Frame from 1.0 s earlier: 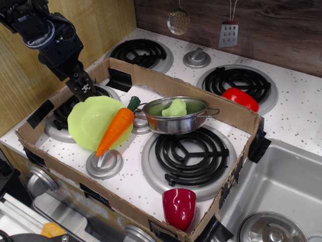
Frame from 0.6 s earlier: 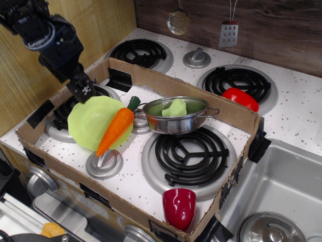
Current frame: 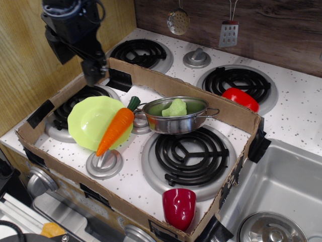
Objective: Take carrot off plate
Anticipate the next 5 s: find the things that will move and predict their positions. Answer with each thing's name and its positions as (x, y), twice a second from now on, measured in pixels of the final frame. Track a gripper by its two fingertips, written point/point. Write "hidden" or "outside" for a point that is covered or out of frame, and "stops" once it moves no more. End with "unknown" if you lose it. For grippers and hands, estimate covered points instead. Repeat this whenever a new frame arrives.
orange toy carrot: (117, 127) (117, 127) (115, 127) (114, 127) (111, 128) (108, 129) (105, 124) (100, 111) (89, 91) (74, 106) (66, 130)
black robot gripper: (63, 63)/(92, 85) (86, 87)/(121, 104) (86, 100)/(120, 117) (86, 113)/(119, 130) (88, 122)/(117, 137) (90, 130)/(113, 143) (92, 127)/(112, 138) (86, 117)/(109, 125) (75, 104)/(104, 103) (67, 119)/(91, 111) (66, 141)/(84, 129)

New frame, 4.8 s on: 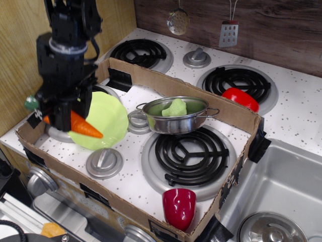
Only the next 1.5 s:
orange toy carrot: (64, 119) (69, 143) (72, 154) (75, 165)
black robot gripper: (63, 131)/(82, 119) (68, 153)/(86, 140) (70, 162)/(94, 144) (72, 170)/(101, 149)

